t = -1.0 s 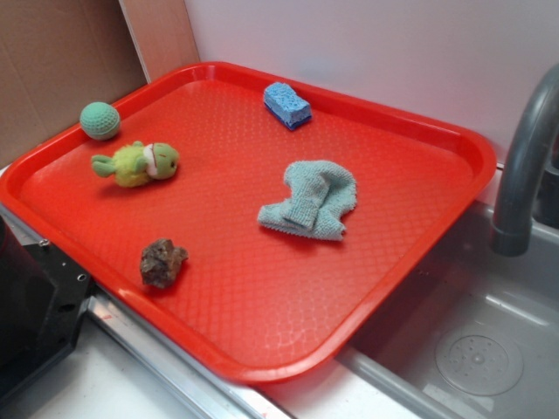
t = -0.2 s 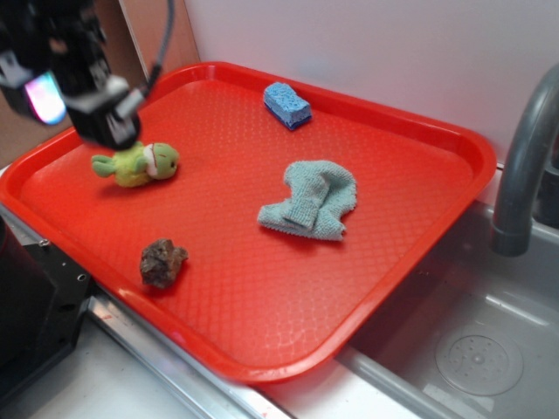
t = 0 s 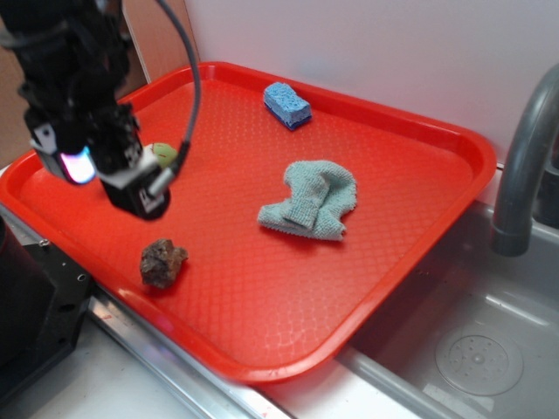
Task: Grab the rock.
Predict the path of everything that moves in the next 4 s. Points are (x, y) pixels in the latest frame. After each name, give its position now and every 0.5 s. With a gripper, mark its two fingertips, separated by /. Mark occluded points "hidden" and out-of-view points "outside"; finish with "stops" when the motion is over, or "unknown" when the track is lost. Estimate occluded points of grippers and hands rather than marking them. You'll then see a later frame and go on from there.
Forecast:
brown rock: (162, 264) (162, 264) (169, 268) (164, 268) (158, 269) (158, 270) (155, 275) (146, 220) (101, 59)
robot's right gripper: (95, 174)/(152, 195) (132, 243)/(182, 269) (189, 261)/(234, 280) (185, 234)/(204, 247) (136, 186)/(177, 212) (131, 250)/(175, 280) (156, 275)/(199, 307) (166, 225)/(193, 246) (116, 61)/(138, 81)

